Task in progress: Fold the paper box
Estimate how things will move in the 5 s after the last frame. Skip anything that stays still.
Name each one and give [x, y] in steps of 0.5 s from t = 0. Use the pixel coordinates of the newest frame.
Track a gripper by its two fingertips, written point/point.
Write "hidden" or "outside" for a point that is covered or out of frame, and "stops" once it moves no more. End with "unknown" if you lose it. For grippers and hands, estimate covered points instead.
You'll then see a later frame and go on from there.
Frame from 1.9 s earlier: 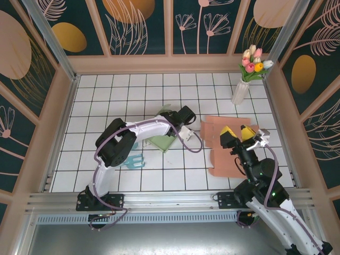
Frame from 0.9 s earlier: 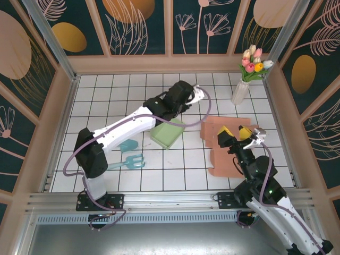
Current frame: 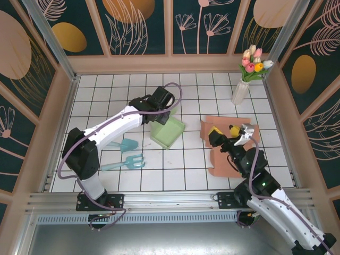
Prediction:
green paper box: [165, 127] [170, 127] [176, 125] [175, 125] [175, 127] [173, 128] [172, 129] [172, 128] [171, 127] [173, 129] [175, 129]
robot's left gripper: [159, 111]/[164, 115] [168, 114]/[168, 114] [176, 108]/[176, 109] [176, 111]/[176, 112] [176, 116]/[176, 117] [175, 116]/[175, 117] [174, 115]/[173, 116] [173, 114]/[173, 115] [173, 115]/[173, 115] [175, 116]/[175, 116] [176, 117]/[176, 118]
robot's right gripper: [213, 127]/[229, 126] [210, 119]/[229, 117] [203, 101]/[216, 85] [197, 115]/[201, 100] [190, 121]/[191, 111] [188, 125]/[189, 115] [188, 128]/[188, 117] [190, 127]/[189, 115] [191, 125]/[192, 113] [184, 126]/[183, 118] [185, 120]/[185, 119]

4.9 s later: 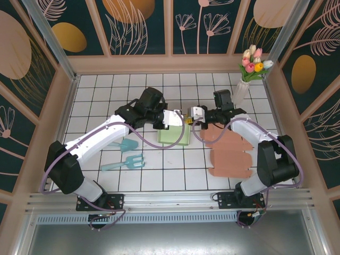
robot's left gripper: [175, 117]/[175, 118] [166, 105]/[172, 113] [133, 101]/[143, 97] [152, 111]/[161, 105] [161, 113]/[170, 107] [160, 125]/[167, 120] [157, 130]/[165, 125] [154, 133]/[162, 128] [154, 134]/[162, 129] [152, 132]/[160, 127] [150, 127]/[159, 123]
robot's right gripper: [185, 121]/[185, 120] [187, 118]/[187, 118] [188, 118]/[188, 118] [187, 117]/[187, 117] [187, 117]/[187, 117] [186, 128]/[186, 121] [194, 138]/[194, 119] [189, 122]/[200, 103] [192, 117]/[209, 117] [181, 126]/[199, 124] [180, 119]/[190, 119]

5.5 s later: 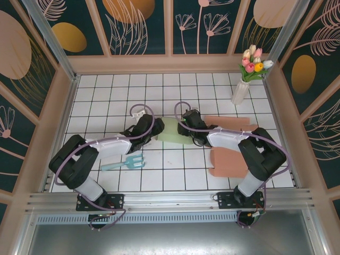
robot's left gripper: [150, 127]/[160, 122] [152, 133]/[163, 126] [155, 132]/[165, 123] [154, 137]/[164, 129] [155, 139]/[163, 132] stops
robot's right gripper: [181, 126]/[190, 126] [181, 126]/[190, 126] [181, 126]/[190, 126] [181, 126]/[190, 126] [181, 126]/[190, 126] [181, 126]/[190, 126] [182, 126]/[190, 126] [182, 126]/[190, 126] [185, 129]/[193, 129] [186, 141]/[194, 142] [185, 142]/[192, 143]

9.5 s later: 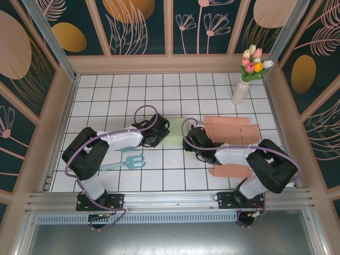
robot's left gripper: [157, 140]/[164, 133] [157, 139]/[164, 132] [156, 138]/[164, 131] [155, 138]/[163, 130] [156, 137]/[163, 130] [154, 137]/[163, 130] [155, 122]/[166, 116] [159, 109]/[167, 106] [164, 114]/[171, 111] [169, 116]/[176, 114] [167, 117]/[175, 115]
robot's right gripper: [185, 140]/[189, 140] [186, 140]/[189, 140] [187, 140]/[191, 140] [184, 142]/[188, 143] [179, 137]/[182, 137] [183, 127]/[185, 128] [187, 130]/[189, 130] [190, 130]/[190, 130] [189, 130]/[189, 130] [187, 127]/[187, 127] [187, 126]/[187, 126]

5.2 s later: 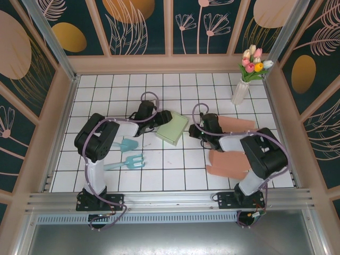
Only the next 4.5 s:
green paper box: [172, 128] [172, 128] [171, 128] [170, 128] [168, 127] [167, 127] [168, 127] [168, 127] [169, 122] [163, 109]
robot's left gripper: [163, 119]/[170, 116] [157, 125]/[164, 121] [158, 127]/[165, 123] [158, 130]/[165, 126] [154, 128]/[161, 123] [146, 122]/[155, 116] [150, 133]/[159, 128] [152, 137]/[160, 132] [156, 130]/[164, 124] [149, 102]/[157, 96]
robot's right gripper: [191, 128]/[191, 128] [187, 144]/[187, 144] [179, 144]/[179, 144] [175, 143]/[175, 143] [172, 140]/[172, 140] [172, 140]/[175, 141] [181, 112]/[193, 112] [175, 115]/[186, 114] [175, 117]/[182, 116] [171, 112]/[177, 113]

